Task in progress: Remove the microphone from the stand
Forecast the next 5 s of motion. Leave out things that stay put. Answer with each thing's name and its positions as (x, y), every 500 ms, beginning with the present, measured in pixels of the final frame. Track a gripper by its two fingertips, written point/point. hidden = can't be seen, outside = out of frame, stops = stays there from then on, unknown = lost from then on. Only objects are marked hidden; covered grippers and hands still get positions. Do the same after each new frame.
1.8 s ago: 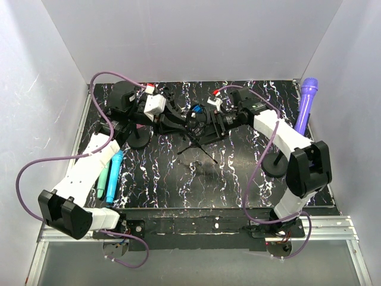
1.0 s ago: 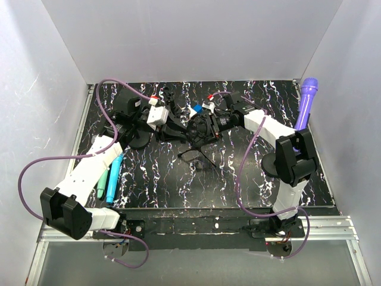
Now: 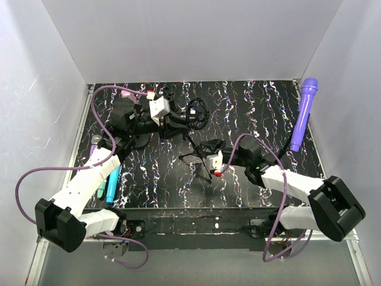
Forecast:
black tripod stand with shock mount: (196, 130) (196, 129) (197, 129) (197, 129) (196, 129) (197, 128) (197, 127) (197, 127) (198, 126) stops
robot's left gripper: (189, 122)/(190, 126) (189, 119)/(190, 124) (190, 120)/(191, 124) (191, 120)/(192, 124) (191, 120)/(192, 124) (191, 118)/(192, 122) (192, 117)/(193, 121) stops
robot's right gripper: (199, 151)/(199, 143) (205, 148)/(209, 136) (198, 145)/(200, 143) (198, 144)/(199, 143) (199, 146)/(200, 143) (206, 144)/(209, 134) (203, 138)/(208, 133) (199, 139)/(205, 134) (204, 151)/(212, 147) (198, 135)/(205, 131) (206, 153)/(214, 150)

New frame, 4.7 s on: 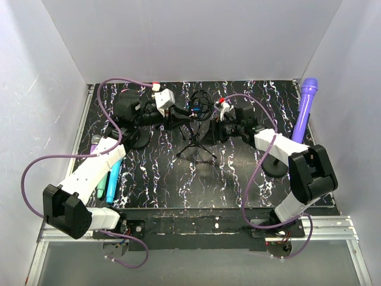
black tripod stand with shock mount: (199, 125) (201, 123) (203, 121) (205, 119) (203, 124) (203, 126) (203, 125) (203, 125) (207, 121) (211, 117) (212, 114)
robot's left gripper: (193, 114)/(194, 118) (194, 111)/(195, 116) (202, 109)/(203, 114) (205, 97)/(210, 112) (202, 86)/(211, 111) (177, 100)/(193, 118) (186, 118)/(199, 132) (201, 125)/(204, 130) (213, 113)/(216, 118) (218, 109)/(221, 113) (219, 102)/(223, 107)
robot's right gripper: (200, 142)/(207, 139) (209, 147)/(217, 143) (217, 143)/(225, 138) (223, 141)/(231, 134) (231, 127)/(240, 115) (221, 113)/(230, 102) (220, 111)/(229, 102) (222, 115)/(232, 105) (222, 112)/(231, 101) (223, 111)/(233, 100) (222, 104)/(232, 93)

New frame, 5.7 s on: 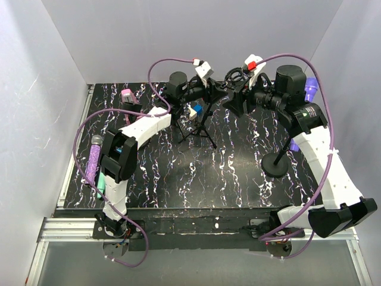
black tripod stand with shock mount: (214, 104) (207, 114) (203, 121) (203, 124) (205, 123) (213, 118) (219, 114) (222, 112) stops
robot's left gripper: (224, 87)/(228, 92) (210, 97)/(216, 105) (200, 112)/(211, 124) (198, 124)/(206, 133) (200, 126)/(204, 131) (214, 114)/(218, 119) (221, 107)/(225, 112) (214, 94)/(226, 108) (202, 84)/(217, 100) (202, 99)/(216, 112) (198, 97)/(213, 109)
robot's right gripper: (223, 104)/(233, 92) (222, 104)/(232, 93) (220, 106)/(230, 95) (220, 108)/(230, 97) (220, 109)/(230, 97) (225, 107)/(235, 95) (228, 106)/(239, 94) (232, 95)/(246, 83) (293, 94)/(316, 90) (295, 107)/(315, 108) (290, 111)/(301, 112)

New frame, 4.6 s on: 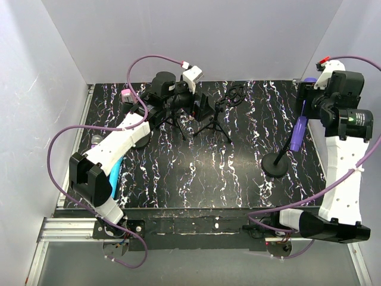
purple microphone: (304, 113) (297, 114) (279, 109) (259, 101) (249, 102) (240, 104) (240, 103) (241, 103) (240, 104) (242, 106) (242, 108)
black round-base microphone stand: (282, 153) (279, 152) (260, 148) (240, 142) (234, 142) (232, 142) (232, 142) (232, 143) (232, 144) stops
robot's left gripper: (201, 98)/(216, 111) (197, 96)/(213, 108) (195, 93)/(211, 106) (198, 90)/(214, 104) (202, 90)/(217, 103) (210, 86)/(224, 100) (230, 87)/(245, 105) (232, 96)/(249, 112) (237, 101)/(243, 112) (228, 95)/(235, 111) (230, 95)/(240, 113)
robot's right gripper: (294, 107)/(314, 108) (288, 112)/(300, 112) (269, 107)/(279, 107) (248, 98)/(259, 98) (243, 100)/(254, 102) (238, 98)/(259, 100) (258, 95)/(280, 96) (267, 96)/(289, 99) (257, 109)/(277, 107) (247, 124)/(265, 116) (245, 127)/(261, 116)

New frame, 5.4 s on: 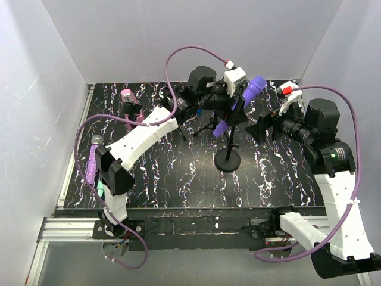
purple microphone: (240, 105) (223, 97) (210, 97) (203, 97) (200, 95) (198, 94) (199, 94) (195, 94) (188, 88) (151, 50) hidden
black round-base microphone stand: (230, 146) (222, 144) (210, 142) (196, 135) (195, 134) (195, 134) (195, 133) (195, 132) stops
robot's left gripper: (238, 106)/(248, 119) (219, 102)/(222, 107) (205, 101)/(206, 107) (197, 96)/(200, 110) (211, 81)/(216, 101) (215, 87)/(219, 97) (215, 88)/(218, 95) (210, 86)/(215, 92) (208, 85)/(213, 89) (183, 25)/(190, 37) (124, 70)/(133, 77)
robot's right gripper: (246, 127)/(265, 116) (245, 131)/(262, 118) (236, 132)/(248, 116) (224, 134)/(234, 116) (222, 136)/(232, 119) (223, 139)/(232, 121) (206, 127)/(215, 112) (186, 121)/(197, 107) (188, 112)/(190, 110) (193, 109)/(196, 107) (191, 124)/(202, 112)

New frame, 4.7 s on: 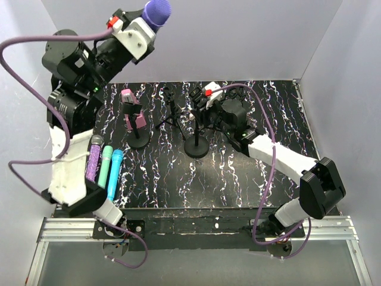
purple microphone: (137, 35) hidden (126, 165) (138, 169) (137, 172) (136, 178) (136, 178) (135, 178) (129, 178) stops
robot's left gripper: (150, 11)/(161, 24) (118, 106)/(127, 111) (129, 151)/(137, 153) (134, 158)/(142, 157) (133, 165)/(140, 164) (131, 169)/(141, 168) (140, 157)/(152, 157) (141, 165)/(151, 169) (131, 163)/(140, 170) (144, 151)/(154, 160) (174, 103)/(183, 116)
robot's right gripper: (191, 111)/(196, 107) (196, 121)/(207, 109) (206, 126)/(217, 112) (211, 129)/(221, 114) (213, 127)/(223, 112) (213, 127)/(224, 112) (215, 128)/(225, 112) (215, 129)/(226, 113) (216, 129)/(226, 113) (217, 131)/(227, 116) (227, 137)/(238, 124)

